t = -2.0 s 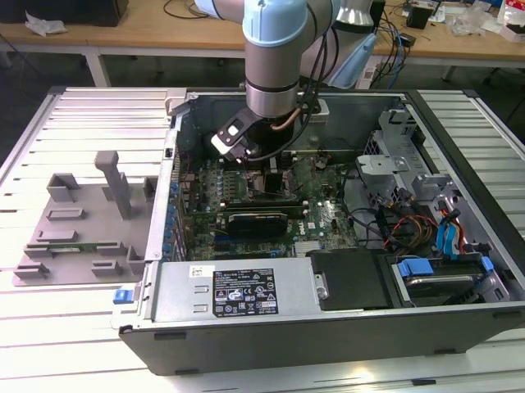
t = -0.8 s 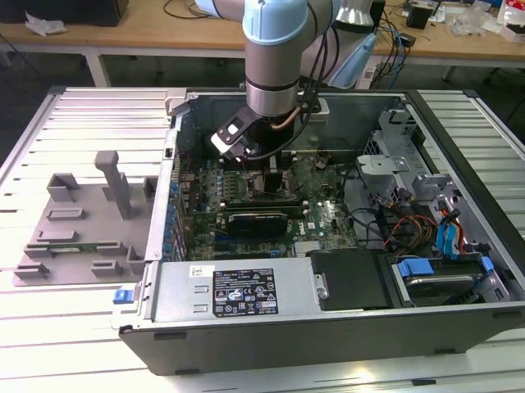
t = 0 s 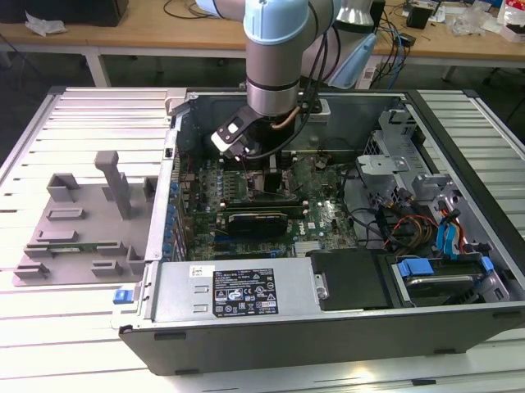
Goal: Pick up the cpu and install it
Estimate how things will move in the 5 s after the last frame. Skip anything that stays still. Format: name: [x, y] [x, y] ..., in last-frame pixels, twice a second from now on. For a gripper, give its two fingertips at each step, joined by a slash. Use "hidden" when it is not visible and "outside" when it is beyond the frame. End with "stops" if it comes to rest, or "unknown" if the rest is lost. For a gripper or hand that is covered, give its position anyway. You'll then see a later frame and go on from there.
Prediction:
gripper: [271, 194]/[269, 177] [271, 195]/[269, 178] [270, 195]/[268, 178] [270, 195]/[269, 178] [270, 196]/[269, 176] [271, 193]/[269, 173] [271, 191]/[269, 171] [271, 188]/[269, 176] stops

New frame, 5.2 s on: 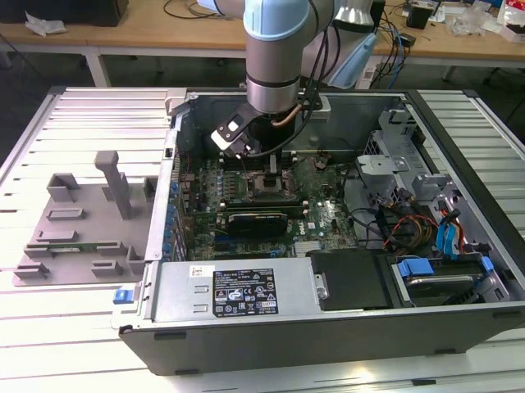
gripper: [270, 185]/[270, 185] [270, 184]/[270, 183] [271, 172]/[271, 172] [271, 167]/[271, 167] [271, 167]/[271, 167] [271, 167]/[271, 167] [272, 166]/[272, 166] [272, 166]/[272, 166] [272, 163]/[272, 163] [274, 161]/[274, 161] [277, 160]/[277, 160]

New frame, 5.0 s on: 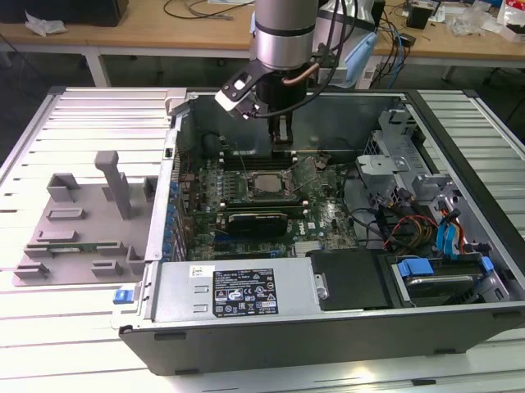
metal CPU socket retention frame: [303, 174] [303, 174] [303, 174] [303, 174] [303, 174] [303, 174] [303, 174] [301, 173] [299, 172] [297, 171] [291, 171]
gripper: [277, 160]/[277, 160] [280, 158]/[280, 158] [294, 158]/[294, 158] [310, 158]/[310, 158] [321, 158]/[321, 157] [328, 161]/[328, 161] [327, 166]/[327, 166] [324, 172]/[324, 172] [322, 172]/[321, 172] [313, 172]/[313, 172] [301, 172]/[301, 172]

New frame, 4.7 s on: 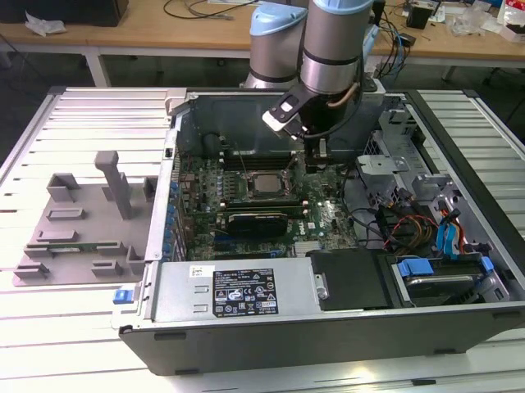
metal CPU socket retention frame: [296, 171] [287, 170] [277, 177] [268, 183] stops
gripper: [310, 172]/[309, 172] [295, 171]/[295, 171] [287, 170]/[287, 170] [286, 170]/[286, 170] [276, 172]/[276, 171] [275, 173]/[275, 173] [275, 174]/[274, 174] [275, 176]/[275, 175] stops

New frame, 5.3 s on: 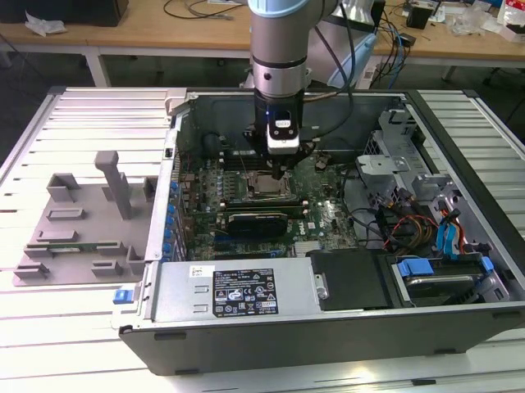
gripper: [278, 178]/[278, 178] [280, 178]/[279, 178] [280, 177]/[280, 177] [276, 178]/[276, 178] [273, 178]/[273, 178] [272, 179]/[271, 179] [265, 179]/[264, 179] [259, 181]/[259, 181] stops

